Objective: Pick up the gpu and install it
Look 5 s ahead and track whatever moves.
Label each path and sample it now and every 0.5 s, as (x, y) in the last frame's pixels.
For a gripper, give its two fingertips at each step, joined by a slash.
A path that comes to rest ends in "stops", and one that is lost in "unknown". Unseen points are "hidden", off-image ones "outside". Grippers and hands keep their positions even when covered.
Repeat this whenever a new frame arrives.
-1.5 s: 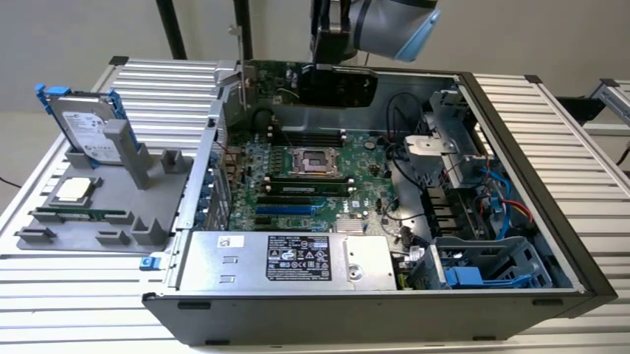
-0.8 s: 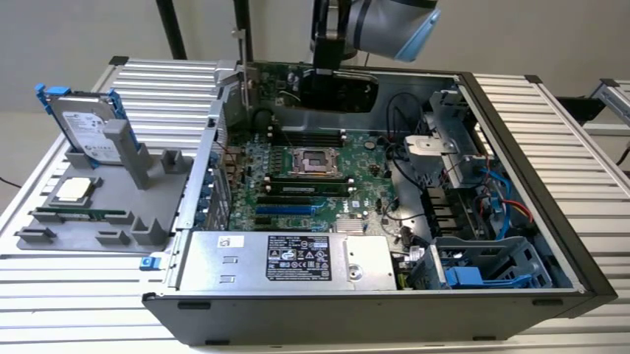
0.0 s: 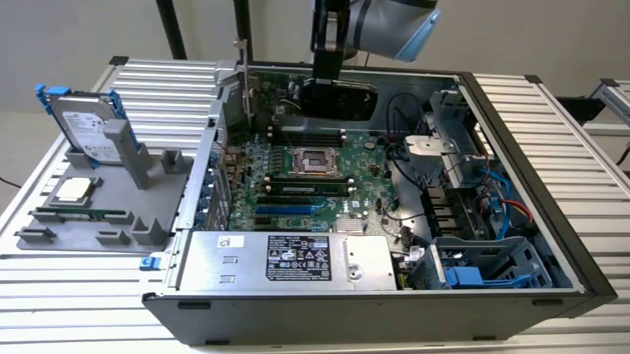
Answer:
graphics card: (311, 96) (312, 100) (314, 105) (314, 108) (314, 111) (314, 112) (314, 114) (314, 116) stops
gripper: (320, 91)/(320, 91) (320, 97)/(320, 97) (322, 100)/(322, 100) (323, 104)/(323, 104) (323, 108)/(323, 108) (323, 108)/(323, 108) (323, 110)/(323, 110) (322, 112)/(322, 112) stops

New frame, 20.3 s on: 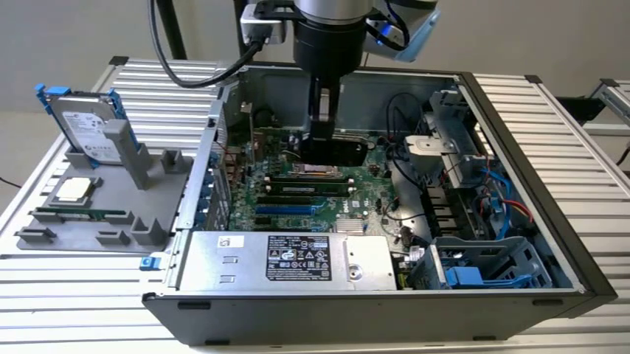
graphics card: (308, 147) (307, 149) (306, 151) (305, 152) (305, 152) (305, 153) (305, 155) (304, 157) (304, 159) stops
gripper: (317, 144)/(317, 144) (316, 146)/(316, 146) (314, 149)/(314, 149) (314, 149)/(314, 149) (314, 149)/(314, 149) (314, 151)/(314, 151) (314, 153)/(314, 153) (314, 154)/(314, 154) stops

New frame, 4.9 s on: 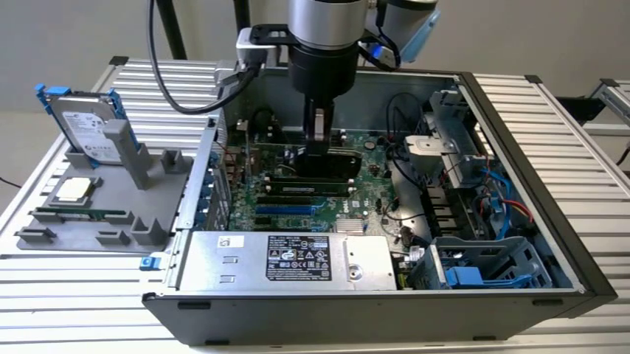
graphics card: (302, 161) (301, 163) (300, 164) (299, 166) (299, 168) (298, 170) (298, 171) (298, 173) (297, 175) stops
gripper: (312, 158)/(312, 158) (311, 159)/(311, 159) (310, 161)/(310, 161) (309, 163)/(309, 163) (308, 166)/(308, 166) (307, 168)/(307, 168) (307, 168)/(307, 168) (307, 169)/(307, 169) (307, 171)/(307, 171) (307, 174)/(307, 174) (306, 177)/(306, 177)

